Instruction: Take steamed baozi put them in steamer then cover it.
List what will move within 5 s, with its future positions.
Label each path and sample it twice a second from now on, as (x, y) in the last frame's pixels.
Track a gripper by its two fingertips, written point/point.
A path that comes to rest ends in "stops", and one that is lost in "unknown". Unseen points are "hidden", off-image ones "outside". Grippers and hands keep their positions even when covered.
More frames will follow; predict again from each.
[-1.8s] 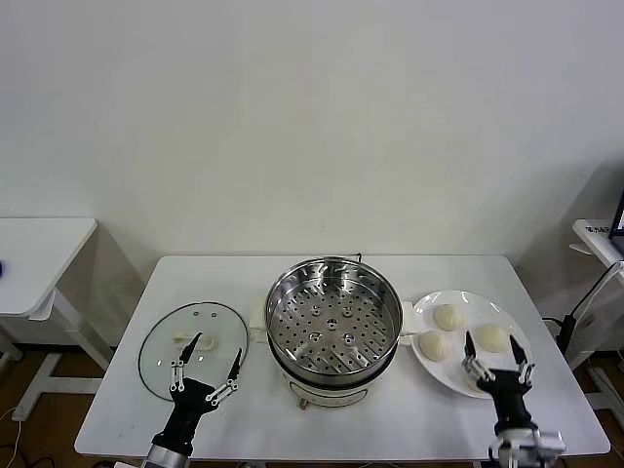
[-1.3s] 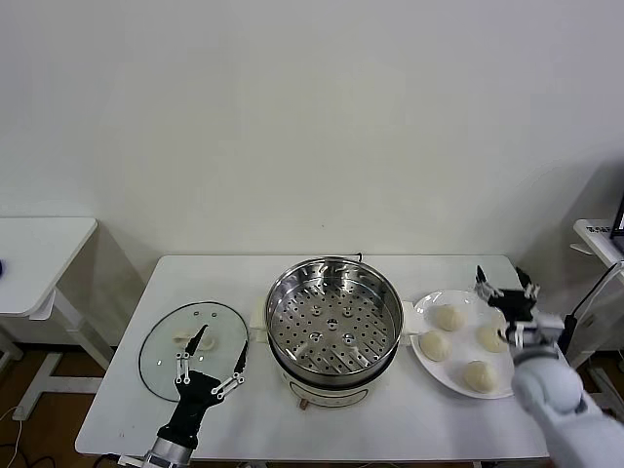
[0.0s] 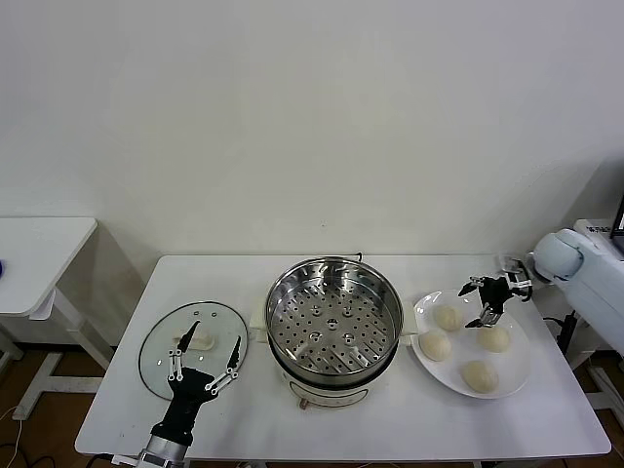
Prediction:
white baozi: (449, 317) (449, 317) (448, 317) (446, 312) (422, 268) (368, 256) (339, 282) (332, 292) stops
robot's right gripper: (463, 295)/(471, 327) (455, 297)/(464, 328) (448, 301)/(457, 329) (448, 290)/(458, 316) (402, 237)/(424, 260) (341, 254)/(371, 266) (325, 283)/(355, 290) (319, 284)/(355, 292) (350, 258)/(384, 276) (430, 266)/(453, 299) (446, 310)/(461, 343)

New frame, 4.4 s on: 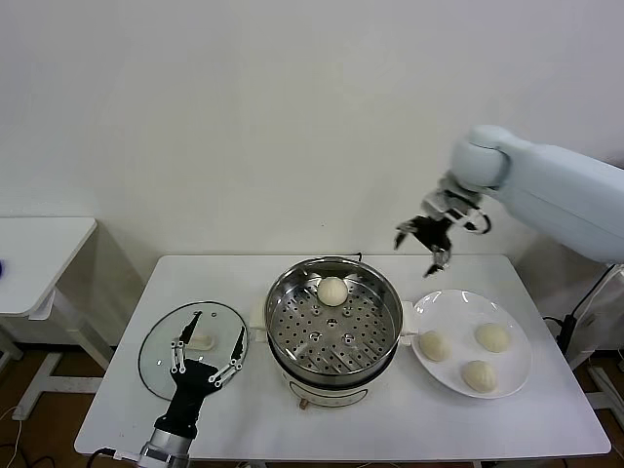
white baozi: (435, 345) (435, 345) (434, 345) (434, 345) (424, 319) (414, 292) (381, 282) (328, 298) (305, 312) (299, 318) (296, 321)
robot's right gripper: (418, 256)/(443, 288) (446, 304)/(462, 337) (441, 323)/(453, 357) (434, 328)/(444, 361) (436, 326)/(444, 354) (429, 279)/(442, 306) (367, 269)/(381, 296) (318, 290)/(329, 316) (299, 301)/(309, 328) (296, 301)/(309, 335) (346, 273)/(362, 308)

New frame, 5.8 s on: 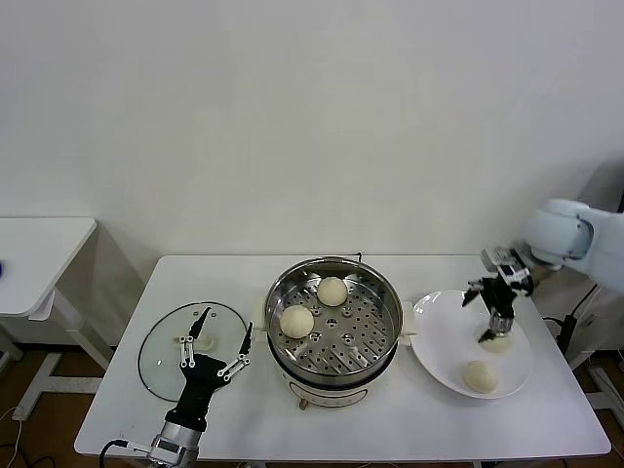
white baozi: (480, 376) (480, 376) (480, 376) (479, 377) (463, 338) (407, 315) (359, 316) (341, 340) (331, 355) stops
robot's right gripper: (471, 312)/(486, 348) (476, 346)/(491, 382) (476, 356)/(490, 392) (479, 361)/(489, 389) (459, 320)/(473, 347) (388, 279)/(415, 302) (338, 317)/(373, 324) (323, 342)/(358, 338) (316, 357)/(352, 349) (316, 342)/(357, 337) (385, 270)/(422, 292)

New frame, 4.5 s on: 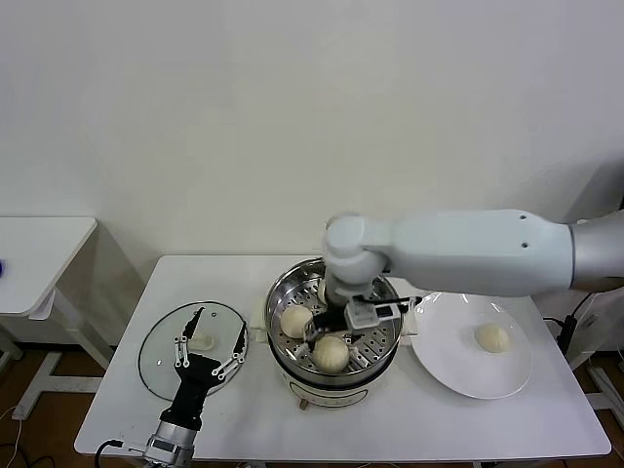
white baozi: (492, 337) (492, 337) (492, 337) (492, 337) (492, 337) (492, 337) (495, 331) (465, 295) (421, 293) (386, 309) (368, 320)
robot's right gripper: (316, 342)/(357, 337) (385, 270)/(422, 292) (476, 274)/(500, 306) (497, 302)/(515, 335) (494, 315)/(509, 347) (492, 320)/(504, 349) (496, 317)/(507, 341) (472, 276)/(487, 302) (414, 277)/(432, 304) (380, 299)/(396, 325) (366, 305)/(380, 330)

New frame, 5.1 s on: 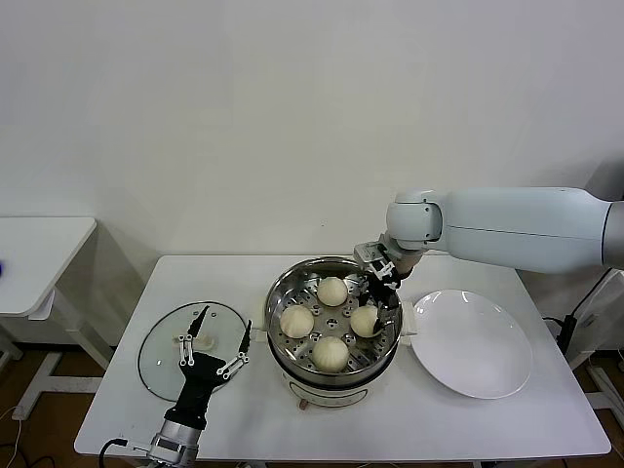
glass lid with white handle: (193, 351) (193, 351) (193, 351) (193, 351) (193, 351) (193, 351) (193, 351) (193, 351) (193, 351) (191, 350) (182, 329)
robot's left gripper: (205, 304)/(250, 319) (205, 303)/(250, 318) (206, 295)/(251, 311) (199, 282)/(243, 298) (186, 288)/(222, 307) (174, 317)/(191, 338) (181, 326)/(190, 347) (189, 312)/(195, 332) (192, 306)/(197, 324) (194, 314)/(196, 320) (181, 303)/(183, 305)
robot's right gripper: (365, 306)/(379, 331) (360, 296)/(379, 330) (334, 224)/(335, 265) (404, 143)/(368, 172) (487, 205)/(444, 210) (502, 277)/(461, 275) (502, 305)/(461, 300) (508, 314)/(466, 309) (509, 315)/(468, 309) (507, 312)/(465, 307) (502, 310)/(461, 305)

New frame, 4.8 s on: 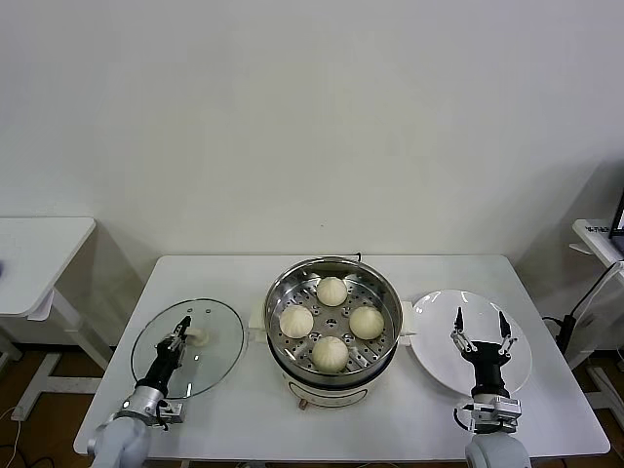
glass lid with white handle: (187, 348) (174, 299) (234, 304) (294, 308) (330, 311) stops
robot's left gripper: (190, 313)/(191, 316) (168, 265)/(171, 268) (234, 230)/(237, 234) (305, 254)/(307, 259) (332, 264)/(333, 269) (337, 267)/(337, 271) (335, 267)/(335, 271) (334, 272)/(334, 276) (332, 271)/(331, 278) (323, 266)/(326, 291) (298, 265)/(312, 298)
robot's right gripper: (504, 311)/(462, 307) (501, 306)/(459, 301) (503, 302)/(461, 298) (501, 302)/(460, 298) (502, 305)/(461, 299) (503, 304)/(462, 299) (503, 305)/(462, 299) (502, 304)/(462, 298) (503, 302)/(462, 297) stops

